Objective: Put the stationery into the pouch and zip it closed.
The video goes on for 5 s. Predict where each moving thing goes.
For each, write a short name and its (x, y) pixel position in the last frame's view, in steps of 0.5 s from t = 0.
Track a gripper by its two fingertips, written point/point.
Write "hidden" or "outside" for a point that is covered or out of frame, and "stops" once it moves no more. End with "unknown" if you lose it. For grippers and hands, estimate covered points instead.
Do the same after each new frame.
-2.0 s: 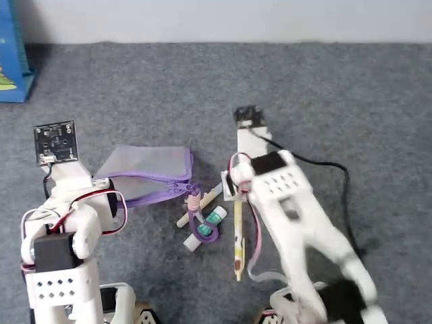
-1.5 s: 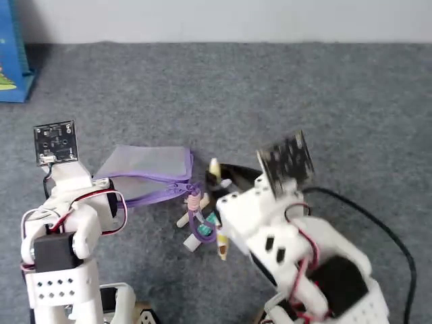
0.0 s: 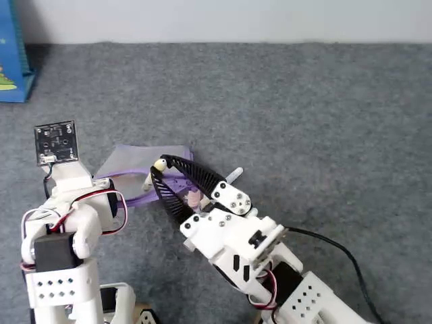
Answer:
yellow patterned pen: (150, 180) (146, 177) (146, 177) (146, 177) (146, 177) (146, 177) (146, 177) (146, 177) (146, 177) (144, 178) (134, 179)
cream and pale blue pen: (210, 197) (210, 197) (210, 197) (210, 197) (210, 197) (228, 194) (240, 194) (219, 194) (183, 177) (159, 173) (144, 185)
green and white glue stick: (205, 229) hidden (205, 229) (205, 229) (205, 229) (222, 240) (235, 248) stops
right gripper: (152, 168)/(162, 157) (136, 194)/(153, 167) (209, 178)/(216, 165) (224, 176)/(239, 169) (223, 176)/(241, 181) (234, 171)/(245, 174) (243, 164)/(253, 165) (219, 161)/(232, 158) (184, 149)/(202, 144) (160, 158)/(178, 149) (145, 185)/(157, 174)

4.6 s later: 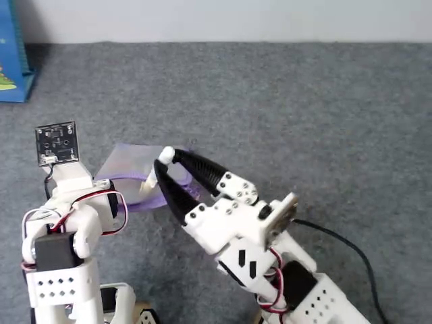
purple mesh zipper pouch: (142, 176) (142, 176) (142, 175) (140, 175) (134, 175) (132, 175) (132, 175) (132, 175) (132, 175) (137, 174) (141, 174)
yellow patterned pen: (144, 178) (132, 179) (126, 179) (124, 179) (119, 179) (117, 179) (117, 179) (117, 179) (117, 179) (121, 177) (124, 175)
cream and pale blue pen: (155, 173) (141, 188) (146, 185) (148, 184) (137, 180) (131, 179) (130, 180) (130, 180) (130, 180) (134, 179) (137, 179)
green and white glue stick: (237, 250) (237, 250) hidden hidden (237, 250) (237, 250) (237, 250) (237, 250) (242, 253) (235, 227) (228, 201)
left gripper: (93, 182)/(99, 183) (93, 182)/(99, 183) (93, 182)/(99, 183) (91, 181)/(96, 183) (85, 181)/(91, 182) (83, 181)/(88, 182) (83, 181)/(88, 182) (83, 182)/(88, 182) (83, 182)/(88, 182) (87, 179)/(92, 179) (90, 176)/(96, 177)
right gripper: (156, 161)/(173, 151) (142, 191)/(153, 179) (146, 195)/(155, 183) (166, 194)/(176, 182) (200, 186)/(213, 177) (224, 205)/(243, 198) (234, 227)/(256, 226) (234, 229)/(257, 236) (241, 235)/(255, 239) (231, 209)/(249, 210) (221, 184)/(243, 181)

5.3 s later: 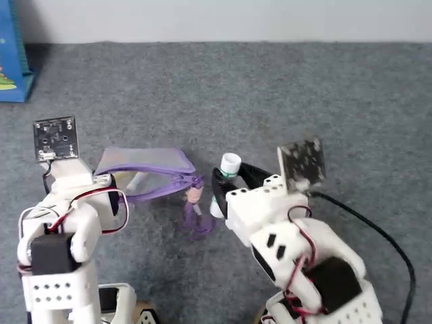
purple mesh zipper pouch: (144, 173) (149, 178) (149, 178) stops
yellow patterned pen: (126, 174) (136, 176) stops
cream and pale blue pen: (139, 178) (149, 181) (147, 182) (145, 183) (142, 180) stops
green and white glue stick: (223, 186) (198, 166) (177, 171) (162, 176) (165, 178) stops
left gripper: (92, 174)/(98, 175) (97, 167)/(103, 167) stops
right gripper: (215, 169)/(239, 163) (190, 153)/(221, 144) (166, 166)/(188, 154) (150, 179)/(165, 161) (167, 185)/(187, 162) (207, 191)/(230, 178) (203, 192)/(224, 180) (204, 191)/(222, 182) (206, 189)/(222, 182) (205, 190)/(222, 180) (203, 192)/(223, 177)

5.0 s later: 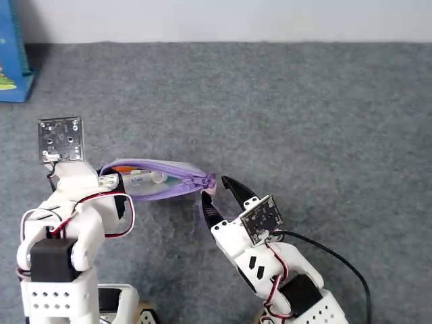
purple mesh zipper pouch: (152, 180) (152, 180) (155, 180) (159, 180) (187, 171) (231, 158) (230, 162) (227, 158) stops
yellow patterned pen: (136, 174) (136, 175) (139, 173) (144, 171) (170, 161) (211, 146) (216, 144) stops
cream and pale blue pen: (141, 180) (141, 180) (144, 179) (148, 176) (171, 168) (206, 155) (212, 155) (211, 152) stops
green and white glue stick: (165, 178) (165, 178) (165, 178) (164, 178) (178, 174) (201, 167) (190, 165) stops
orange and black marker: (136, 169) (136, 170) hidden hidden hidden (217, 148) (216, 151) (214, 149) stops
left gripper: (97, 169)/(103, 169) (97, 170)/(103, 170) (100, 167)/(106, 166) (106, 161)/(112, 160) (148, 158)/(167, 167) (215, 155)/(254, 182) (195, 160)/(236, 182) (181, 170)/(222, 197) (178, 172)/(214, 203) (196, 168)/(218, 195) (214, 179)/(218, 192)
right gripper: (203, 192)/(223, 177) (201, 189)/(218, 174) (199, 196)/(215, 182) (199, 209)/(213, 198) (201, 219)/(214, 208) (205, 227)/(217, 215) (207, 215)/(222, 203) (212, 201)/(227, 190) (216, 194)/(230, 184) (217, 197)/(231, 186) (220, 197)/(234, 186)

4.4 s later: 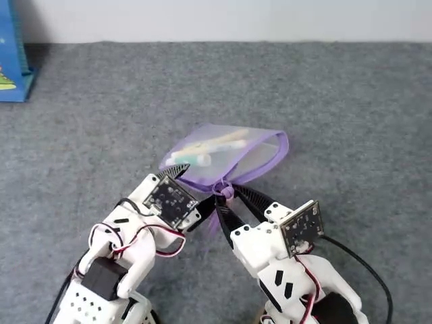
purple mesh zipper pouch: (223, 156) (226, 156) (222, 158) (217, 160) (217, 164) (245, 176) (251, 185) (254, 192) stops
yellow patterned pen: (215, 141) (217, 141) (213, 145) (208, 149) (207, 154) (226, 165) (234, 172) (238, 176) stops
cream and pale blue pen: (209, 150) (211, 150) (207, 152) (204, 155) (204, 157) (223, 164) (232, 173) (237, 179) stops
green and white glue stick: (188, 161) (190, 162) (188, 164) (186, 167) (187, 171) (209, 186) (217, 192) (222, 196) stops
orange and black marker: (212, 147) (213, 148) (211, 152) (208, 156) (208, 161) (228, 169) (235, 178) (237, 186) stops
left gripper: (190, 165)/(217, 196) (214, 178)/(220, 193) (207, 181)/(211, 193) (196, 183)/(202, 193) (186, 185)/(192, 193) (177, 187)/(180, 189) (162, 182)/(181, 190) (147, 187)/(168, 194) (140, 201)/(146, 203) (133, 212)/(139, 213) (137, 219)/(142, 220)
right gripper: (217, 196)/(232, 185) (215, 201)/(229, 190) (239, 181)/(254, 172) (265, 159)/(281, 153) (290, 141)/(306, 137) (310, 144)/(326, 141) (306, 160)/(332, 159) (301, 182)/(323, 183) (296, 203)/(303, 203) (286, 221)/(292, 221) (282, 234)/(288, 233)

